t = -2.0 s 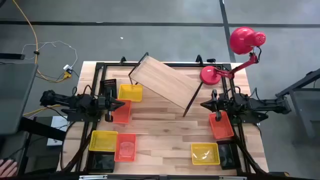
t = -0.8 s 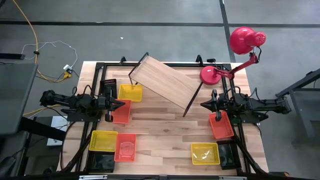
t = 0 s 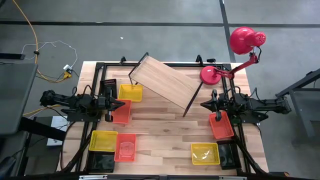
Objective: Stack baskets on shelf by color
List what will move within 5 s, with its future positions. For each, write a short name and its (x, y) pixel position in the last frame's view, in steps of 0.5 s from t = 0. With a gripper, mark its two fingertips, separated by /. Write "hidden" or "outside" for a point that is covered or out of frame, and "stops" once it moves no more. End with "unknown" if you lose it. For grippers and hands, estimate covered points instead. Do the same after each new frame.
robot's left gripper: (125, 104)/(125, 104) (125, 104)/(125, 104) (125, 104)/(125, 104) (125, 104)/(125, 104) (125, 104)/(125, 104) (125, 104)/(125, 104) (125, 104)/(125, 104) (125, 104)/(125, 104) (121, 100)/(121, 100) (130, 105)/(130, 111) (125, 120)/(124, 127)

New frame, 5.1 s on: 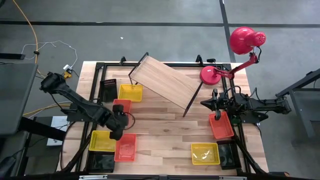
red plastic basket: (121, 111) (121, 111) (124, 115) (134, 104) (143, 81) (147, 69) stops
robot's left gripper: (125, 120)/(124, 127) (124, 120)/(123, 126) (122, 125)/(122, 125) (131, 121)/(131, 121) (142, 89)/(142, 89) (145, 81)/(145, 81) (143, 77)/(143, 77) (144, 77)/(142, 79) (140, 75)/(139, 79) (139, 93)/(137, 98) (141, 130)/(138, 134)

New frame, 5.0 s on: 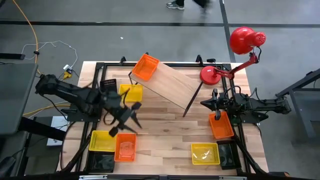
red plastic basket: (126, 147) (126, 147) (126, 147) (126, 147) (126, 147) (126, 147) (126, 147) (131, 127) (139, 95) (147, 64) (147, 66)
robot's left gripper: (141, 130)/(138, 134) (117, 156)/(112, 157) (132, 148)/(128, 152) (133, 135)/(131, 139) (130, 133)/(130, 137) (127, 133)/(127, 137) (125, 134)/(125, 138) (130, 134)/(130, 134) (140, 102)/(140, 102) (145, 49)/(145, 49) (147, 50)/(147, 50)

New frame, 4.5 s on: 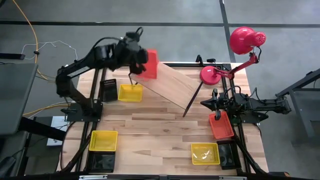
robot's left gripper: (145, 49)/(145, 49) (147, 50)/(147, 50) (148, 54)/(148, 54) (148, 53)/(148, 55) (148, 52)/(147, 55) (154, 58)/(154, 59) (150, 52)/(150, 52) (145, 49)/(145, 49) (150, 51)/(150, 51) (149, 50)/(149, 50) (143, 57)/(143, 57)

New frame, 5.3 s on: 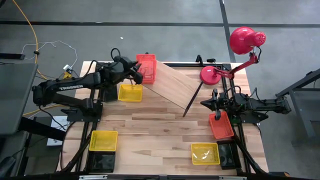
red plastic basket: (146, 67) (146, 67) (145, 67) (145, 67) (146, 65) (147, 61) (145, 64) (145, 68) (141, 69) (141, 71) (141, 72)
robot's left gripper: (138, 61)/(141, 63) (133, 62)/(140, 66) (133, 62)/(140, 65) (136, 62)/(137, 62) (138, 58)/(138, 58) (140, 55)/(140, 55) (137, 59)/(137, 59) (138, 60)/(138, 60) (135, 60)/(135, 60) (134, 61)/(136, 61) (136, 59)/(140, 62)

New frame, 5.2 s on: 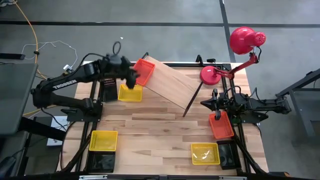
red plastic basket: (221, 125) (221, 125) (221, 125) (221, 125) (221, 125) (221, 125) (221, 125) (221, 125) (221, 125) (219, 125) (214, 124)
robot's left gripper: (138, 72)/(140, 75) (134, 92)/(134, 92) (132, 83)/(132, 83) (133, 78)/(133, 78) (135, 83)/(135, 83) (134, 95)/(134, 95) (133, 100)/(133, 100) stops
robot's right gripper: (200, 103)/(200, 103) (200, 103)/(200, 103) (200, 103)/(200, 103) (200, 103)/(200, 103) (200, 103)/(200, 103) (200, 103)/(200, 103) (201, 99)/(201, 99) (200, 102)/(200, 100) (211, 115)/(213, 111) (213, 117)/(214, 113) (215, 115)/(215, 115)

